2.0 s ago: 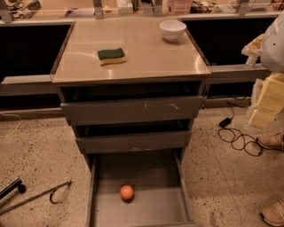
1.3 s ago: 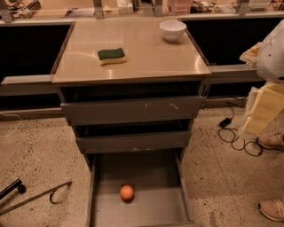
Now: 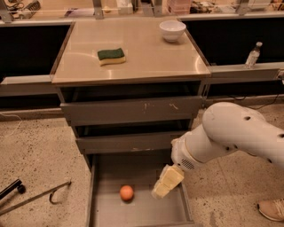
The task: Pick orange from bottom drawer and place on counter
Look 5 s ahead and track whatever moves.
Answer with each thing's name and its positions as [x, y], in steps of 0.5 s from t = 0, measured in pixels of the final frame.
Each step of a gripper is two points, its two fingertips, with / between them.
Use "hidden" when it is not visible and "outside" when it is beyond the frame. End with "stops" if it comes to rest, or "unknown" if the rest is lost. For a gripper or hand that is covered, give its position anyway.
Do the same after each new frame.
yellow two-finger gripper: [156, 196]/[168, 175] [144, 203]/[156, 181] [132, 210]/[145, 188] [124, 212]/[136, 191] [123, 206]/[134, 187] [124, 202]/[133, 185] [126, 202]/[135, 187] [128, 203]/[137, 189] [128, 204]/[138, 189] [124, 206]/[134, 192] [114, 207]/[126, 192]

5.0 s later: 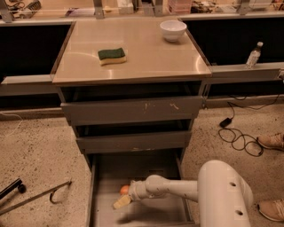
orange: [127, 192] [127, 192] [127, 192] [127, 192] [127, 192] [125, 194] [124, 196] [124, 194] [123, 188] [123, 185] [122, 183]
yellow two-finger gripper: [114, 207]/[126, 192] [113, 206]/[125, 191] [112, 204]/[124, 190] [113, 204]/[125, 189] [114, 207]/[127, 190] [117, 203]/[125, 192] [119, 201]/[124, 193] [119, 199]/[124, 190] [119, 193]/[126, 182] [119, 192]/[125, 178] [118, 190]/[124, 175]

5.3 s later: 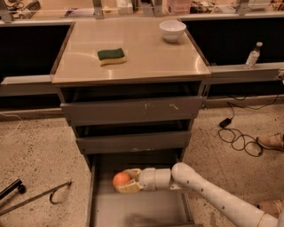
orange: [122, 181] [126, 154] [129, 135] [129, 126] [128, 98] [131, 64] [133, 53] [143, 44] [156, 36] [167, 30] [172, 26]
yellow two-finger gripper: [118, 189]/[123, 172] [122, 163]/[126, 144] [126, 144]/[129, 125] [126, 135]/[129, 115] [125, 108]/[126, 85] [128, 75]/[130, 51] [129, 64]/[132, 39] [138, 54]/[143, 31] [150, 45]/[156, 24] [161, 39]/[168, 19] [166, 35]/[173, 15]

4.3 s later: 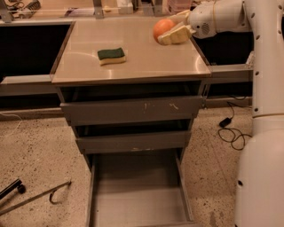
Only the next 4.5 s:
orange: [165, 31] [170, 27] [170, 28] [167, 38] [165, 44] [164, 50] [162, 55] stops
yellow two-finger gripper: [159, 40]/[166, 20] [164, 36]/[172, 16] [163, 36]/[171, 17] [160, 45]/[168, 28] [159, 51]/[167, 35] [157, 56]/[165, 41] [156, 61]/[164, 46] stops

